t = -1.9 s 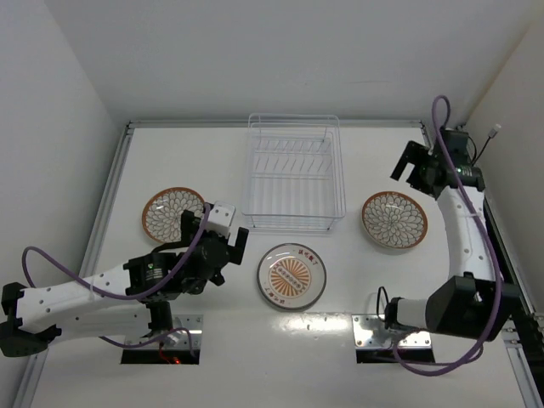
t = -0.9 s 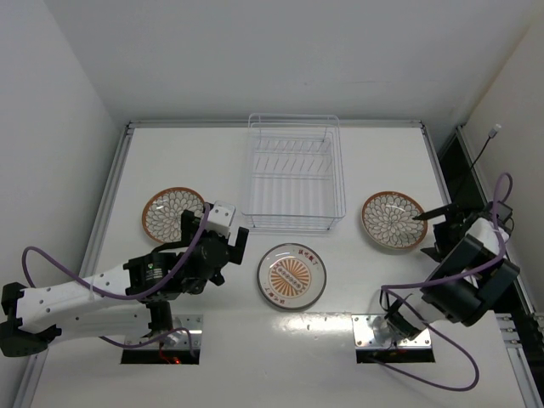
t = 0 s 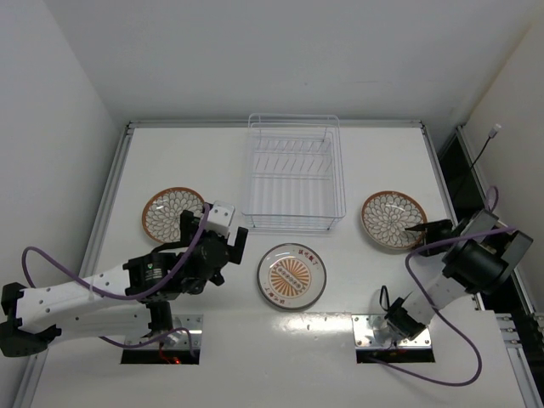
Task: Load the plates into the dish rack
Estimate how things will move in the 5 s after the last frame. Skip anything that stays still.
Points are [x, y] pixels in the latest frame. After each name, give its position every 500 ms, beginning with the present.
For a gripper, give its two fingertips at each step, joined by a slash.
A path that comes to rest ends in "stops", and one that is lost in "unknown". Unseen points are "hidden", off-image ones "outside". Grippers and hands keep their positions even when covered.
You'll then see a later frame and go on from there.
floral plate with brown rim: [394, 220] [401, 200] [375, 118] [346, 139] [333, 139] [327, 138] [322, 140] [321, 145] stops
robot's right gripper: [406, 230]/[407, 241] [410, 220]/[410, 220] [395, 132]/[396, 132] [368, 142]/[368, 142] [353, 137]/[353, 137] [344, 137]/[345, 137] [327, 145]/[328, 145] [316, 166]/[325, 164] [321, 143]/[354, 144] [324, 246]/[346, 251] [316, 275]/[331, 290]

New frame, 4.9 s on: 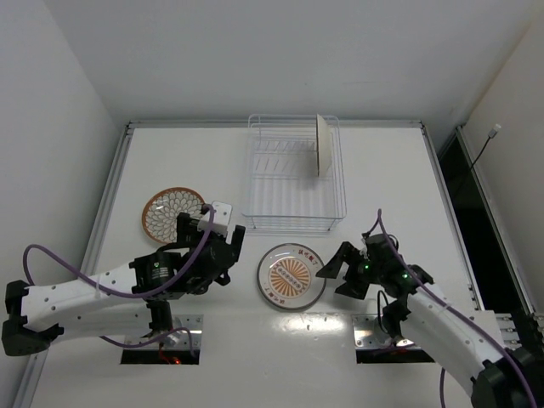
plate with orange sunburst: [292, 276] [292, 276] [290, 267] [322, 238] [354, 195] hidden [304, 127] [306, 132] [305, 140] [306, 145] [309, 145]
robot's left gripper: [199, 224]/[233, 233] [197, 223]/[231, 232] [195, 223]/[230, 231] [196, 223]/[230, 231] [196, 223]/[231, 231] [196, 223]/[230, 231] [195, 223]/[230, 231] [196, 223]/[231, 230] [196, 223]/[231, 230] [196, 223]/[231, 230] [185, 221]/[219, 223]
robot's right gripper: [317, 276]/[333, 290] [317, 280]/[323, 287] [318, 276]/[318, 276] [348, 252]/[348, 252] [383, 192]/[383, 192] [353, 128]/[353, 128] [312, 123]/[312, 123] [314, 125]/[314, 125] [309, 138]/[309, 138] [297, 145]/[314, 142] [305, 164]/[336, 157]

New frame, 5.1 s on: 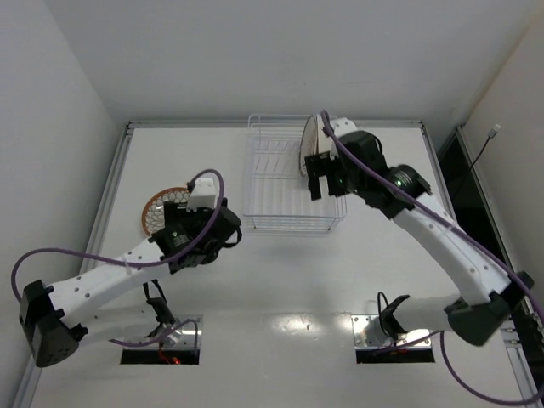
floral plate with brown rim: [174, 215] [174, 215] [174, 215] [174, 215] [159, 214] [177, 187] [225, 116] [285, 129] [285, 132] [280, 140] [279, 148]
robot's left gripper: [176, 218]/[210, 216] [170, 194]/[200, 189] [179, 205]/[207, 205] [184, 214]/[207, 215] [190, 214]/[190, 214] [194, 187]/[195, 187] [237, 103]/[238, 103] [283, 117]/[283, 117] [284, 118]/[284, 118] [282, 124]/[282, 124] [280, 135]/[280, 135]
robot's right gripper: [311, 185]/[341, 177] [318, 216]/[347, 205] [321, 217]/[350, 206] [321, 218]/[351, 208] [318, 217]/[348, 207] [324, 216]/[355, 207] [327, 222]/[358, 213] [341, 223]/[373, 216] [347, 225]/[380, 218] [348, 227]/[382, 219] [351, 229]/[384, 221]

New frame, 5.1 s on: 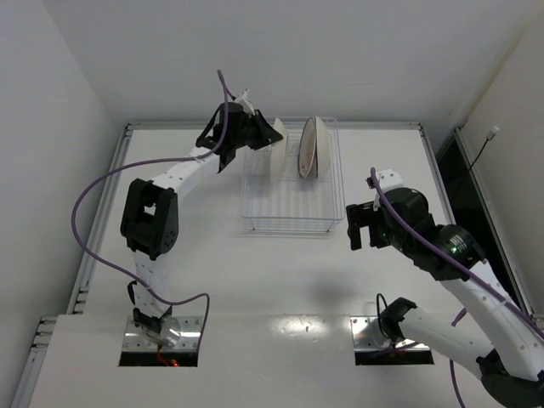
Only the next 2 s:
robot's left gripper: [282, 136]/[282, 136] [279, 134]/[287, 132] [279, 139]/[291, 136] [273, 146]/[289, 143] [269, 163]/[284, 166]
robot's right gripper: [351, 230]/[384, 221] [352, 232]/[385, 223] [352, 228]/[385, 220] [356, 220]/[392, 214] [350, 219]/[384, 214]

